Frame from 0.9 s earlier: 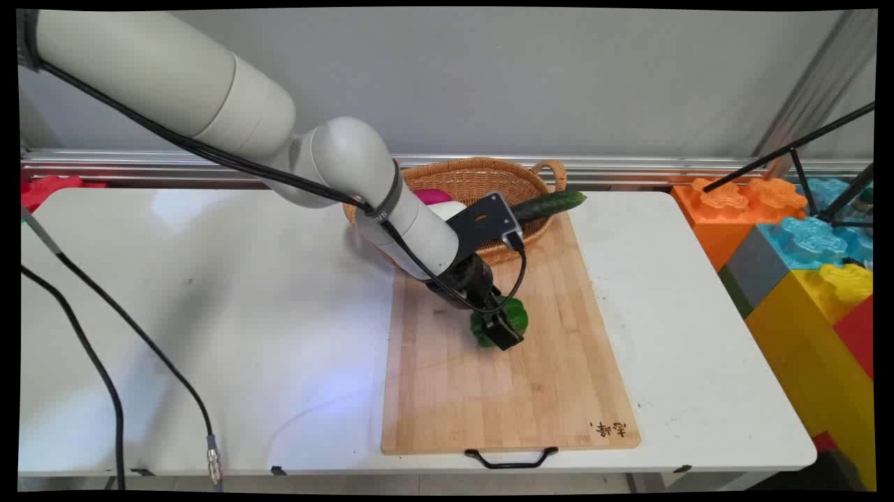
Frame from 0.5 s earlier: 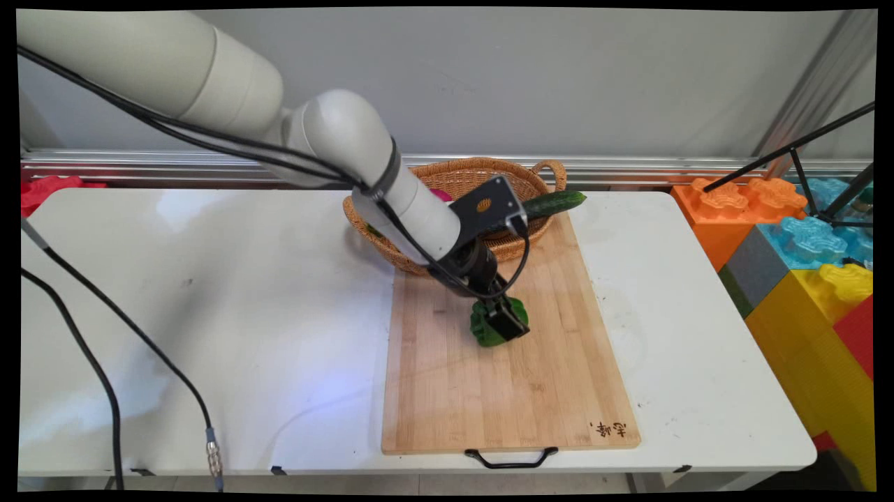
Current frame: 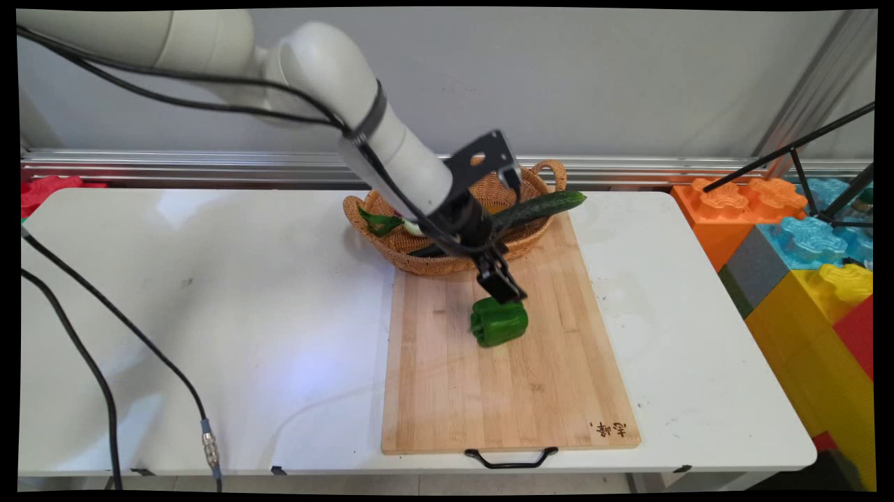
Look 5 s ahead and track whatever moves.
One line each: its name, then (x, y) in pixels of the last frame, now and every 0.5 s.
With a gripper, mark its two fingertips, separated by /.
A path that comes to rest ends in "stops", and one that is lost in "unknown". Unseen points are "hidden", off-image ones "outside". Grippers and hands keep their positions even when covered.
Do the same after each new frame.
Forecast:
long green cucumber: (499, 222) (499, 222) (499, 222) (499, 222) (496, 219) (500, 214) (508, 197) (506, 242) (498, 316) (491, 374) (490, 387)
black robot gripper: (510, 303)/(496, 276) (499, 257)/(488, 234) (494, 233)/(485, 213) (496, 232)/(487, 210) (501, 227)/(496, 211) (504, 221)/(498, 205) (512, 205)/(506, 190) (513, 250)/(507, 233) (506, 328)/(499, 307) (497, 390)/(492, 366) (497, 407)/(493, 380)

